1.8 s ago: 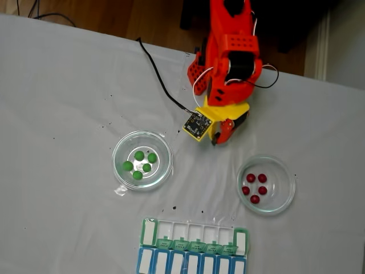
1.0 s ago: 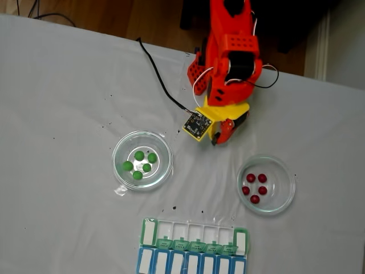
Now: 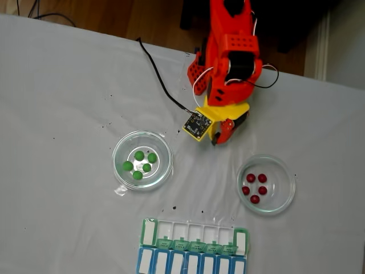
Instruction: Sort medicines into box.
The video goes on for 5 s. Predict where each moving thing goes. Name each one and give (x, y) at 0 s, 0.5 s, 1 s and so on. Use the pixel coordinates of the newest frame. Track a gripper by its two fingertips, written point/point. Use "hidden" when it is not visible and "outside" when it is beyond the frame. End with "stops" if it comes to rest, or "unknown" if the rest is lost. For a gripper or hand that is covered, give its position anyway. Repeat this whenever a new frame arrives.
red and yellow gripper: (212, 142)/(214, 144) (212, 142)/(214, 144) (214, 142)/(216, 145) (217, 142)/(219, 145) (231, 144)/(233, 147) (249, 162)/(252, 164) (259, 178)/(262, 181) (263, 182)/(267, 187) (260, 183)/(266, 191) (261, 185)/(267, 194) (259, 185)/(265, 195)

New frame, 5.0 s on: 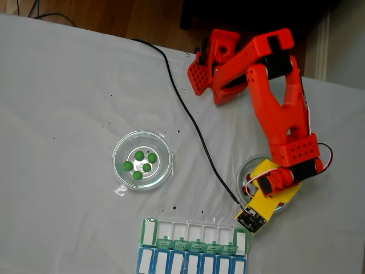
red and yellow gripper: (259, 185)/(265, 195) (259, 185)/(266, 195) (259, 186)/(265, 195) (260, 185)/(266, 194) (260, 185)/(266, 194) (261, 185)/(266, 193) (260, 183)/(265, 192) (259, 182)/(263, 190) (243, 199)/(245, 209) (227, 218)/(227, 228) (225, 222)/(225, 232)

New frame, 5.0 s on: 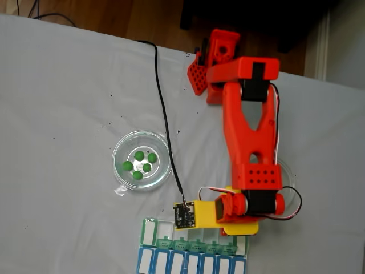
red and yellow gripper: (225, 222)/(225, 232) (225, 226)/(226, 235) (226, 229)/(227, 239) (226, 230)/(226, 241) (225, 230)/(226, 243) (226, 231)/(227, 248) (226, 231)/(227, 250) (234, 225)/(235, 242) (246, 216)/(248, 229) (263, 194)/(268, 204) (263, 178)/(268, 188)

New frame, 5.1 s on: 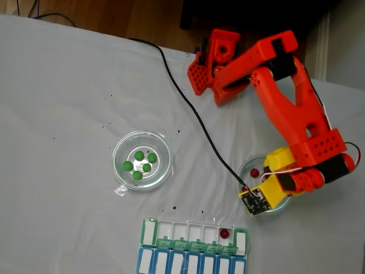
red pill: (246, 191) (246, 191) (246, 191) (246, 191) (246, 191) (246, 191) hidden (246, 190) (246, 190) (248, 189) (250, 173)
red pill: hidden hidden (255, 199) hidden hidden (255, 199) (256, 199) hidden hidden hidden (262, 175)
red and yellow gripper: (262, 175)/(267, 185) (263, 173)/(269, 182) (264, 171)/(272, 180) (264, 170)/(271, 181) (263, 171)/(271, 183) (264, 171)/(272, 183) (265, 170)/(272, 182) (265, 170)/(271, 182) (265, 170)/(272, 182) (267, 169)/(273, 180) (267, 169)/(272, 178)

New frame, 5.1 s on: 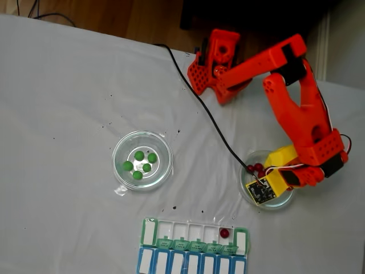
red and yellow gripper: (267, 169)/(272, 178) (267, 172)/(271, 180) (265, 179)/(270, 188) (250, 194)/(253, 203) (226, 211)/(228, 220) (212, 217)/(214, 227) (209, 229)/(211, 239) (211, 230)/(212, 239) (210, 230)/(213, 245) (210, 230)/(214, 259) (210, 230)/(214, 258)

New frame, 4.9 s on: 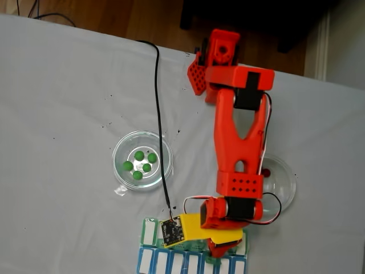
red and yellow gripper: (210, 230)/(214, 259) (213, 226)/(217, 252) (229, 207)/(233, 224) (256, 180)/(262, 192) (257, 168)/(263, 179) (257, 166)/(263, 178) (261, 166)/(266, 176) (259, 167)/(265, 184) (258, 167)/(263, 185) (258, 166)/(263, 182) (258, 164)/(262, 179)

